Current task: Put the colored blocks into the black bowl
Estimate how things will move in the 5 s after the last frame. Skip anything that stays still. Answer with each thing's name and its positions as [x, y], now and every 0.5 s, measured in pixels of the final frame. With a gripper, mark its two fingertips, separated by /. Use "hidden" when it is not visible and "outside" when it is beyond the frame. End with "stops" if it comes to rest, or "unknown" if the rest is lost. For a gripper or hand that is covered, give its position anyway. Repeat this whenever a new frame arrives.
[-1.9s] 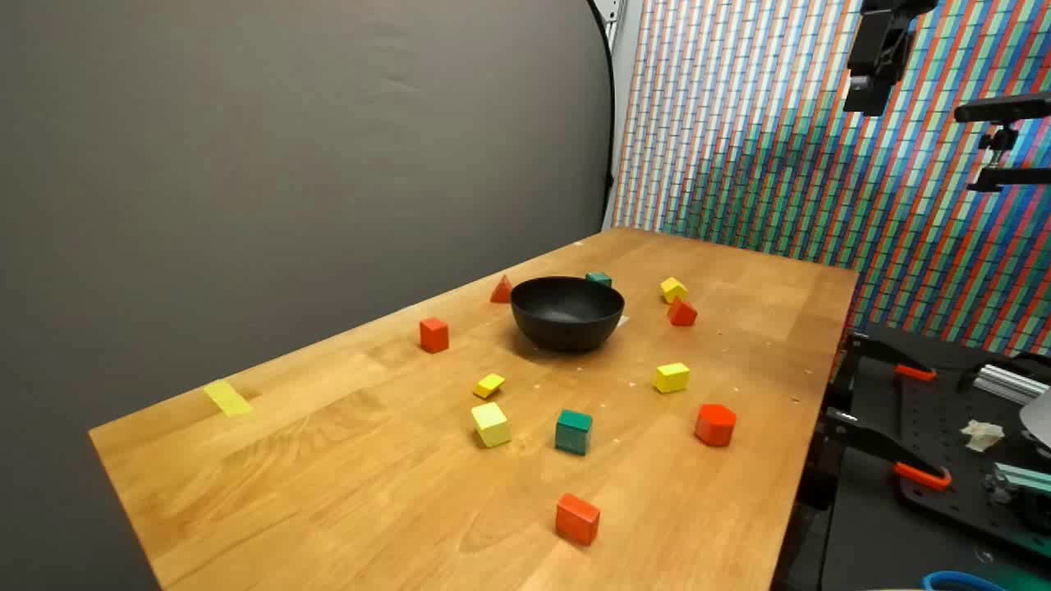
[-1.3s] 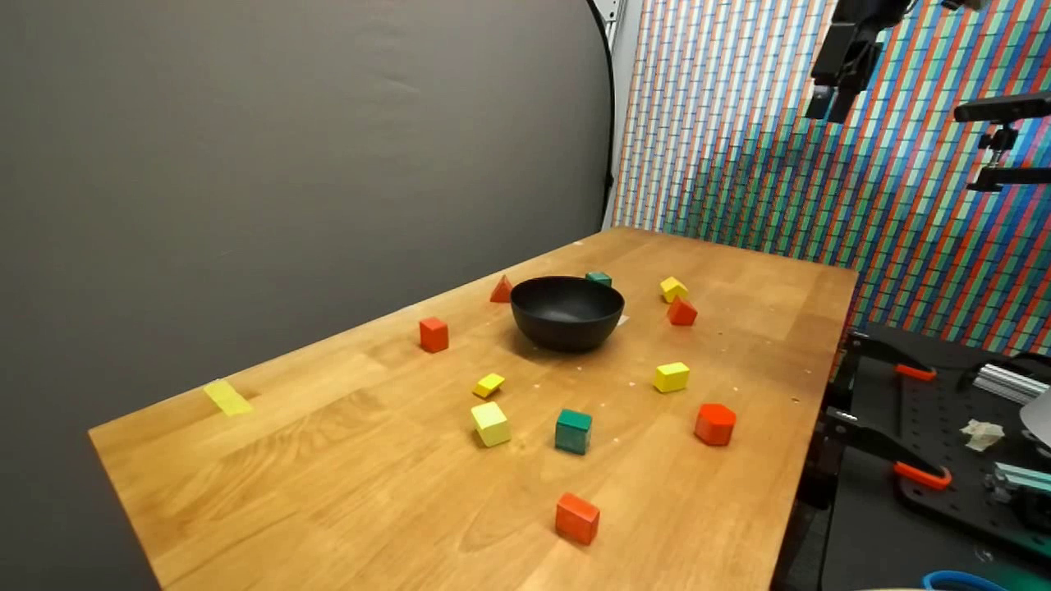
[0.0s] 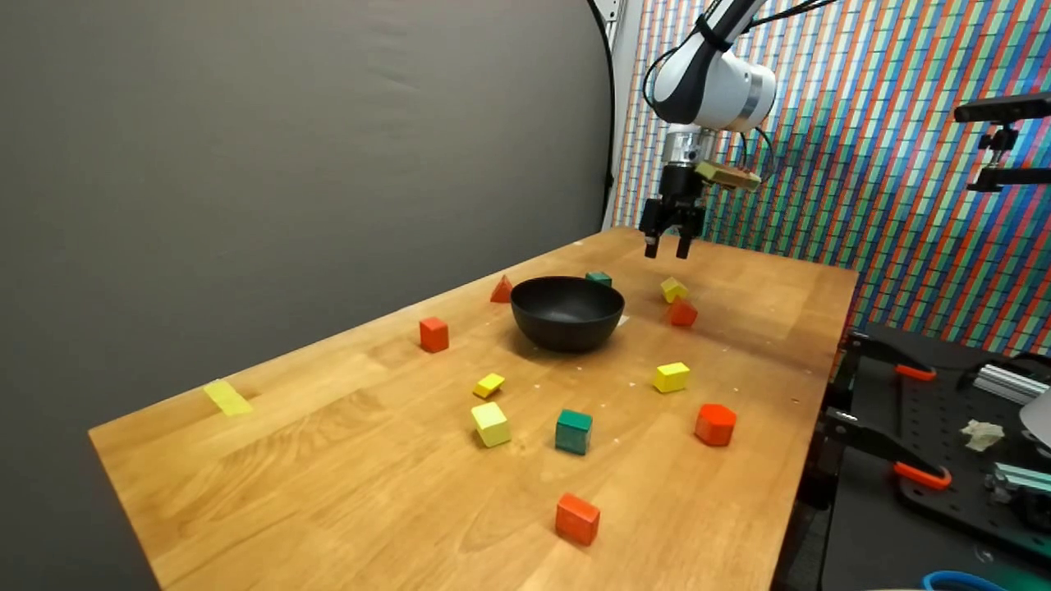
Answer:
yellow block: [673, 291] [673, 291] [674, 291] [666, 264] [650, 220] [624, 231] [598, 262] [575, 283] [553, 305] stops
gripper: [681, 259]/[653, 259] [693, 273]/[663, 276] [695, 296]/[670, 299] [682, 291]/[666, 293] [670, 227]/[656, 230] [638, 238]/[629, 244] [616, 282]/[610, 291] [622, 253]/[611, 268] [645, 215]/[634, 228] [617, 237]/[604, 252] [555, 305]/[542, 336]

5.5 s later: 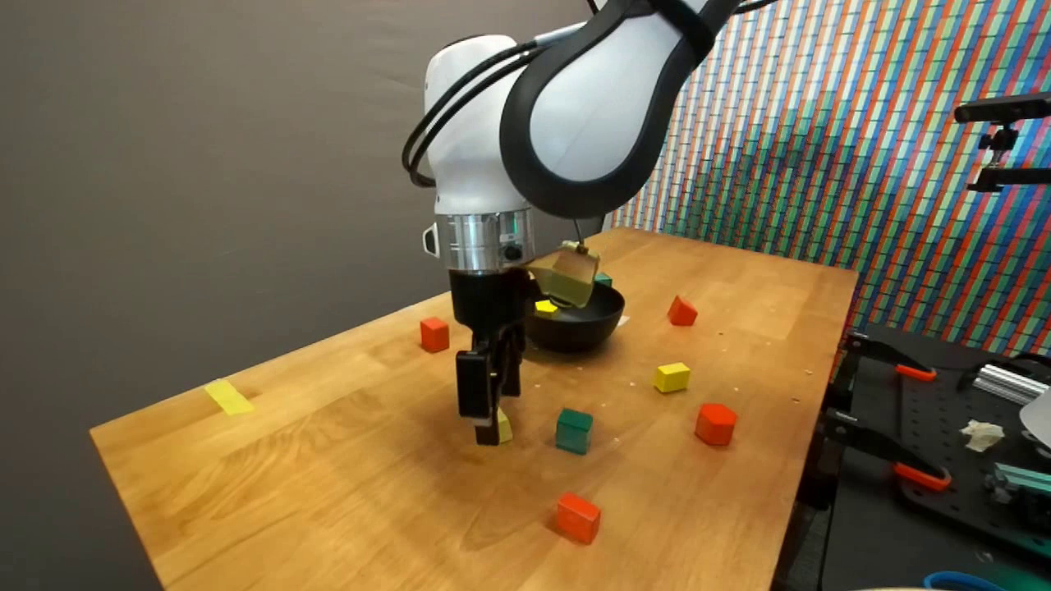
pale yellow cube: [491, 424] [491, 424] [493, 422] [497, 423] [499, 425] [505, 405] [541, 337] [586, 257] [589, 267] [577, 315] [575, 325]
gripper: [510, 394]/[491, 439] [479, 418]/[466, 442] [473, 407]/[467, 417] [494, 396]/[474, 433] [516, 399]/[497, 444] [518, 410]/[510, 432] [559, 295]/[550, 311] [607, 244]/[596, 253] [603, 271]/[593, 280] [585, 264]/[566, 283] [575, 254]/[555, 276]

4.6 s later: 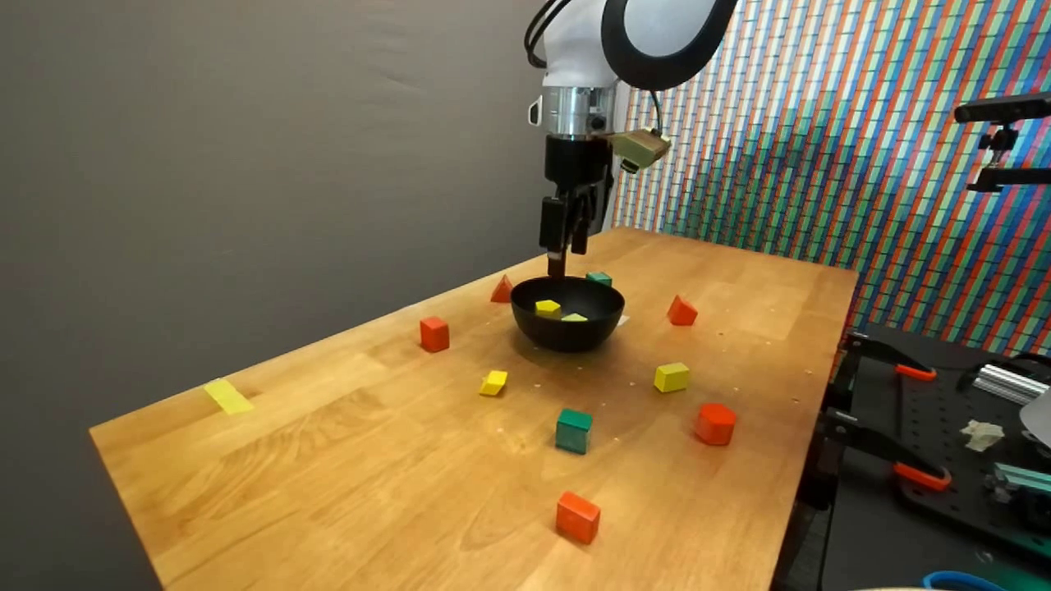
red cube: [434, 335] [434, 335] [434, 335] [434, 335] [434, 335] [434, 335] [434, 332] [435, 322] [442, 303] [503, 260] [569, 285]
gripper: [578, 255]/[558, 277] [576, 265]/[556, 287] [502, 281]/[473, 308] [458, 279]/[421, 306] [435, 313]/[399, 337] [412, 317]/[397, 326] [440, 316]/[415, 331] [444, 335]/[422, 348] [446, 309]/[431, 317] [510, 254]/[495, 260] [581, 286]/[562, 292]

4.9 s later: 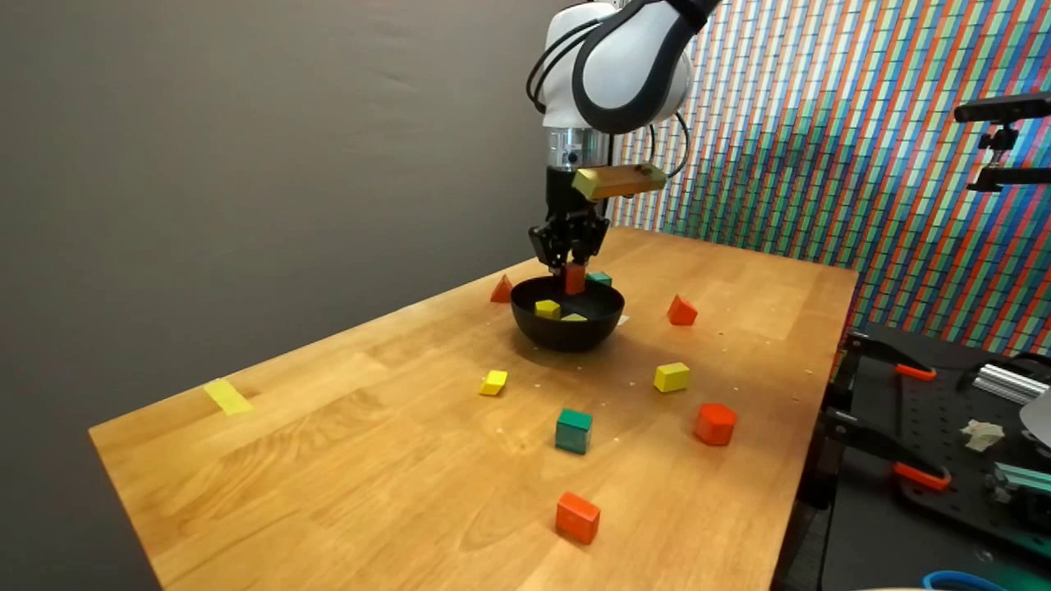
red cube: [570, 279] [567, 310] stops
red pyramid block: [502, 291] [502, 291] [502, 291] [502, 291] [502, 291] [502, 291] [498, 292] [499, 255] [520, 279] [543, 307] [553, 320]
gripper: [575, 284]/[560, 289] [577, 256]/[537, 263] [553, 221]/[513, 230] [532, 252]/[494, 266] [532, 276]/[494, 292] [518, 286]/[483, 300] [505, 290]/[485, 297] [502, 255]/[480, 260] [550, 242]/[528, 251] [566, 262]/[534, 278] [597, 259]/[568, 285]

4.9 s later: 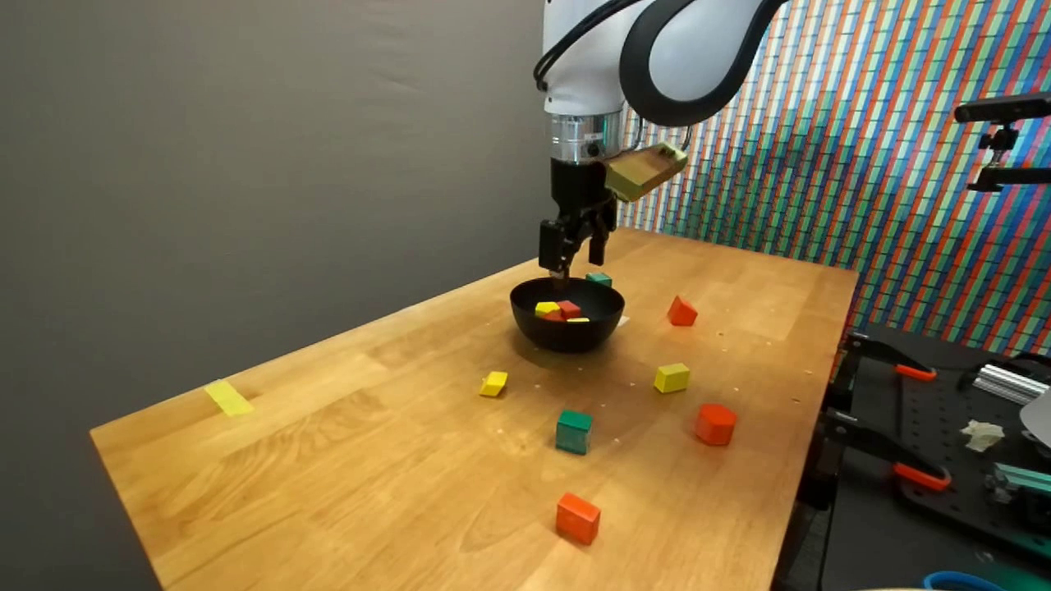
green block: [598, 284] [598, 284] [598, 284] [598, 284] [598, 284] [598, 284] [597, 275] [594, 252] [578, 228] [585, 282] [589, 314]
gripper: [593, 264]/[561, 290] [605, 215]/[590, 237] [618, 221]/[596, 241] [648, 205]/[613, 212] [619, 235]/[581, 240] [621, 258]/[582, 265] [609, 283]/[587, 287] [599, 271]/[582, 276] [579, 218]/[565, 224] [585, 258]/[569, 267] [603, 251]/[572, 268]

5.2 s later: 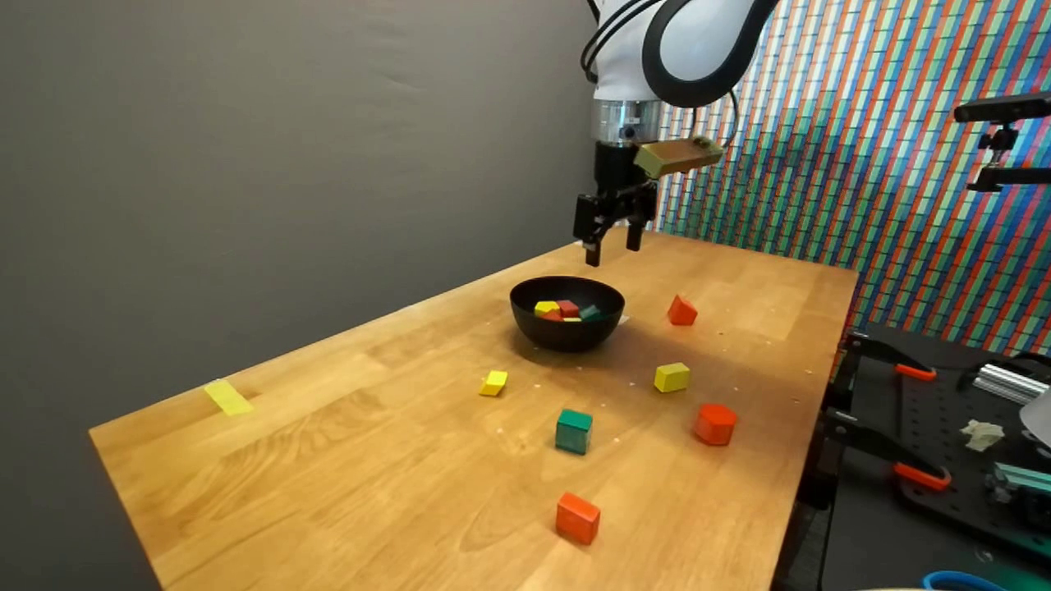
red triangular prism block: [681, 312] [681, 312] [681, 312] [677, 310] [652, 300] [598, 276] [566, 272] [570, 299] stops
gripper: [632, 251]/[595, 266] [719, 280]/[674, 289] [723, 301]/[679, 303] [691, 316]/[668, 316] [668, 295]/[650, 297] [607, 240]/[591, 245] [574, 273]/[553, 283] [595, 275]/[566, 294] [667, 300]/[640, 320] [706, 344]/[668, 359] [711, 355]/[666, 365]

